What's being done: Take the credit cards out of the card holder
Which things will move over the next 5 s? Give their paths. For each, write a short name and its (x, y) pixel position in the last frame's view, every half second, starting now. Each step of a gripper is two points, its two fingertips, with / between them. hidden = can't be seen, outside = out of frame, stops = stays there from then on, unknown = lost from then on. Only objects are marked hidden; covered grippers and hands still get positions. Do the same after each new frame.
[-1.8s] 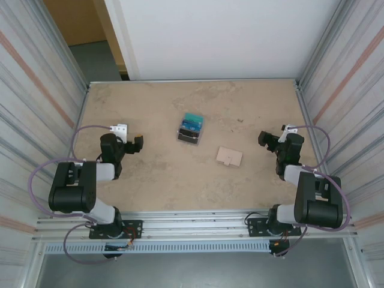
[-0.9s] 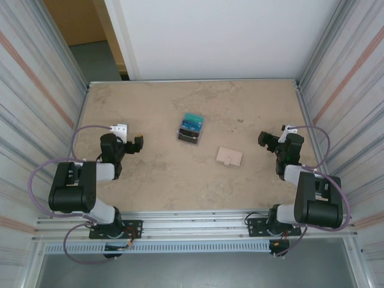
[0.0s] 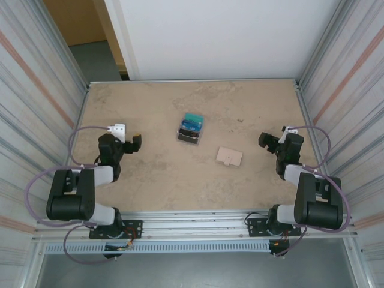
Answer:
pink card holder: (229, 157) (229, 157) (229, 157) (228, 156) (224, 154) (220, 152) (217, 151) (217, 151) (217, 151) (215, 150) (213, 148)
robot's left gripper: (116, 132)/(137, 133) (107, 127)/(130, 127) (119, 131)/(141, 131) (124, 133)/(146, 133) (127, 134)/(148, 134) (129, 133)/(150, 133) (130, 133)/(151, 133) (131, 133)/(152, 134) stops
robot's right gripper: (266, 135)/(284, 141) (269, 132)/(288, 141) (254, 145)/(273, 156) (229, 150)/(248, 159) (222, 150)/(241, 158) (210, 145)/(229, 149) (215, 148)/(234, 154) (212, 141)/(228, 154) (211, 145)/(225, 159) (213, 147)/(225, 158) (210, 141)/(223, 148)

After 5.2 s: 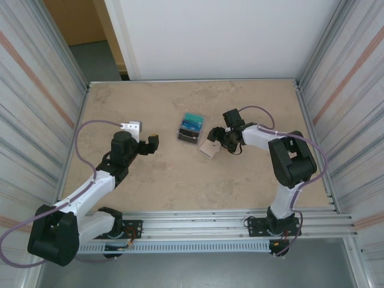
pink card holder: (212, 146) (209, 145) (208, 145) (207, 145) (205, 145) (205, 146) (204, 134) (194, 121) (187, 118) stops
robot's left gripper: (133, 132)/(154, 134) (135, 131)/(156, 133) (135, 131)/(156, 133) (136, 132)/(157, 134) (136, 131)/(157, 134) (138, 128)/(158, 127) (159, 127)/(173, 127) (179, 127)/(187, 130) (186, 124)/(189, 126) stops
robot's right gripper: (211, 139)/(224, 146) (213, 138)/(219, 142) (213, 139)/(219, 142) (211, 138)/(216, 141) (212, 139)/(212, 139) (210, 136)/(210, 136) (209, 124)/(209, 124) (200, 110)/(200, 110) (194, 106)/(194, 107) (194, 106)/(194, 106) (196, 111)/(203, 115)

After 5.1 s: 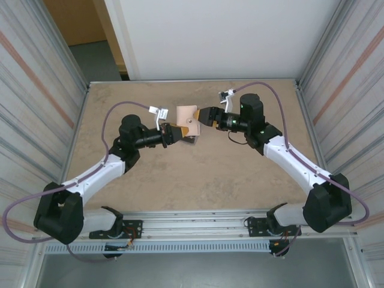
pink card holder: (188, 121) (190, 126) (190, 125) (188, 125) (188, 126) (188, 131) (187, 135) stops
robot's left gripper: (187, 128)/(188, 129) (189, 134)/(190, 134) (185, 134)/(188, 136) (183, 130)/(184, 131) (184, 131)/(184, 132) (185, 137)/(185, 137) (183, 140)/(184, 141) stops
robot's right gripper: (195, 114)/(203, 117) (188, 121)/(194, 122) (190, 119)/(192, 120) (188, 118)/(190, 119) (188, 119)/(189, 120) (195, 122)/(202, 123) (189, 136)/(198, 135) (188, 138)/(198, 136) (191, 139)/(196, 138) (200, 135)/(201, 135) (204, 136)/(204, 136)

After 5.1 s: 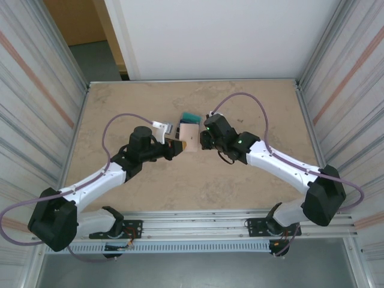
robot's left gripper: (184, 142)/(185, 143) (183, 141)/(185, 141) (183, 136)/(184, 136) (185, 136)/(185, 137) (185, 136)/(185, 136) (185, 136)/(186, 138) (185, 135)/(190, 139) stops
robot's right gripper: (203, 136)/(206, 136) (205, 138)/(217, 138) (203, 134)/(212, 135) (200, 133)/(204, 131) (198, 133)/(200, 131) (198, 133)/(198, 133) (200, 135)/(200, 135) (199, 136)/(199, 136) (197, 139)/(197, 139) (199, 138)/(199, 138) (200, 135)/(201, 135)

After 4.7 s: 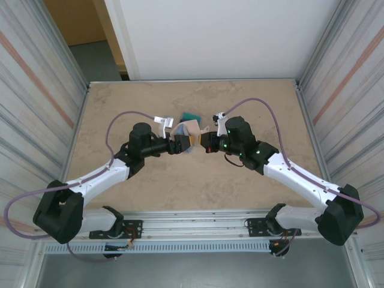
pink card holder: (187, 136) (188, 137) (188, 137) (190, 137) (191, 136) (192, 136) (192, 136) (193, 135) (193, 131) stops
robot's right gripper: (200, 136)/(200, 136) (201, 134)/(202, 134) (192, 143)/(202, 137) (188, 152)/(200, 143) (189, 151)/(198, 144) (190, 151)/(199, 144) (191, 149)/(198, 144) (196, 145)/(199, 144) (199, 141)/(200, 140) stops

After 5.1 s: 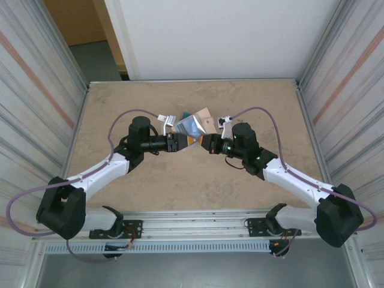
pink card holder: (194, 128) (194, 128) (195, 127) (194, 127) (194, 128) (195, 131) (195, 131) (197, 133) (199, 134) (200, 133) (202, 145)
robot's left gripper: (191, 140)/(194, 140) (190, 143)/(191, 143) (189, 142)/(190, 142) (188, 143)/(189, 143) (187, 143)/(188, 144) (188, 146)/(189, 146) (188, 146)/(189, 146) (190, 148)/(190, 148) (191, 149)/(191, 149) (189, 146)/(192, 148) (175, 143)/(186, 145)
robot's right gripper: (200, 138)/(201, 138) (200, 137)/(202, 138) (196, 140)/(210, 138) (190, 142)/(210, 134) (193, 139)/(213, 132) (214, 130)/(227, 129) (216, 130)/(234, 129) (211, 135)/(226, 133) (207, 136)/(213, 135) (212, 135)/(212, 135) (215, 145)/(216, 145)

